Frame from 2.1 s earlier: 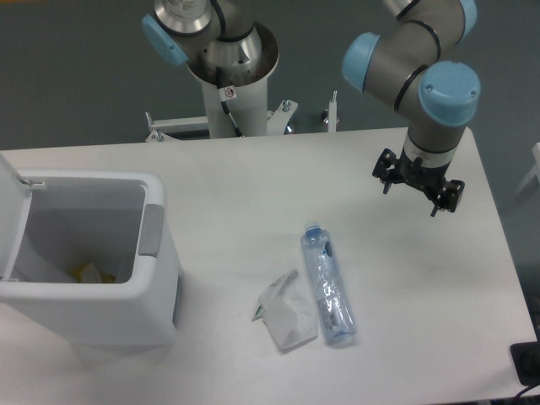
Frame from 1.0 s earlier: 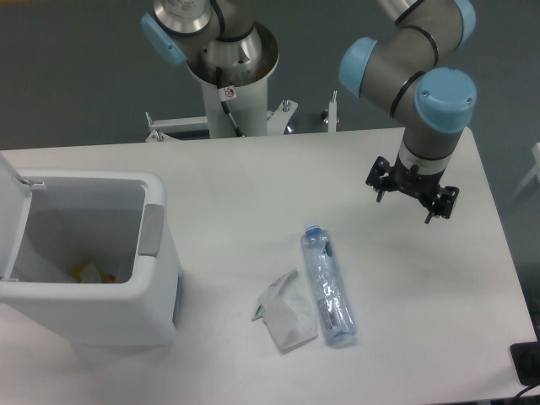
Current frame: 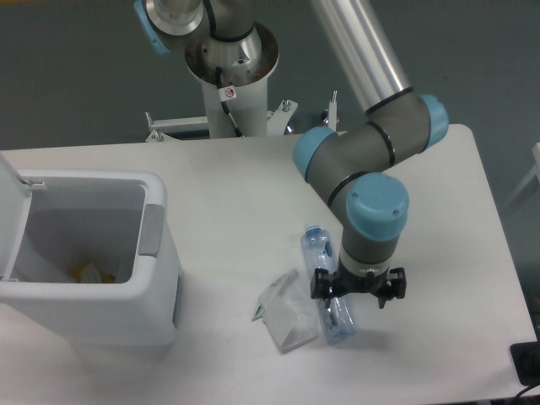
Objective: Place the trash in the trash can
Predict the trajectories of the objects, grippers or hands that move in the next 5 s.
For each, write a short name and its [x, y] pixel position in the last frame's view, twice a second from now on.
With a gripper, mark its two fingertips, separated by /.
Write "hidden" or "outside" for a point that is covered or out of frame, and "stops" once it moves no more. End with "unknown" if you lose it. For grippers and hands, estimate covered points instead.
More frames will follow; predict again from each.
clear plastic bottle: [328, 285] [328, 285] [328, 285] [328, 285] [331, 289] [331, 300] [313, 308] [261, 300] [178, 269] [74, 251] [50, 252]
gripper: [377, 304]/[327, 304] [370, 319]/[322, 318] [363, 316]/[316, 315] [353, 323]/[323, 322] [349, 324]/[325, 323] [351, 341]/[326, 341] [339, 348]/[309, 344] [285, 335]/[249, 319] [182, 300]/[144, 274] [54, 278]/[19, 243] [37, 282]/[1, 243]

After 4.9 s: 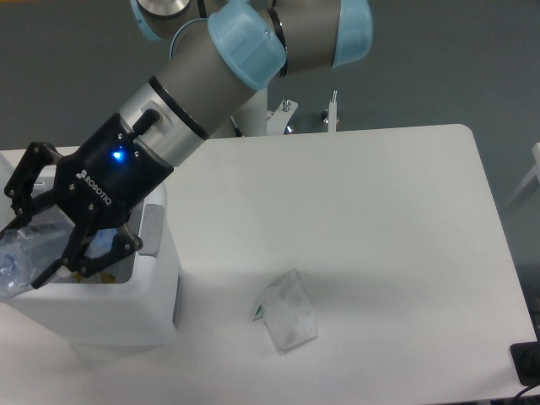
clear plastic bottle: [47, 251] [71, 258] [81, 268] stops
white plastic wrapper: [287, 312] [287, 312] [287, 312] [287, 312] [287, 312] [287, 312] [287, 314] [286, 318] [276, 320] [244, 320] [212, 319]
gripper: [35, 282]/outside [60, 281]/[11, 226] [121, 275]/[63, 220] [237, 284]/[174, 241] [309, 297]/[250, 277] [306, 303]/[257, 295] [297, 309]/[255, 303] [278, 311]/[270, 310] [274, 312]/[274, 312] [261, 340]/[261, 340] [235, 326]/[235, 326]

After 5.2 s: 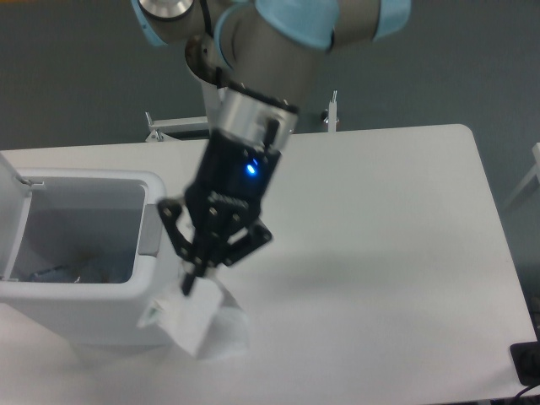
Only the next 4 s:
white plastic wrapper: [197, 319] [124, 278] [80, 252] [118, 261] [123, 272] stops
gripper: [195, 295]/[195, 295] [103, 242]/[103, 242] [70, 226]/[58, 221] [103, 225]/[44, 190] [202, 239]/[137, 210] [332, 302]/[266, 287] [436, 270]/[381, 265] [442, 255]/[391, 243] [433, 260]/[384, 244]

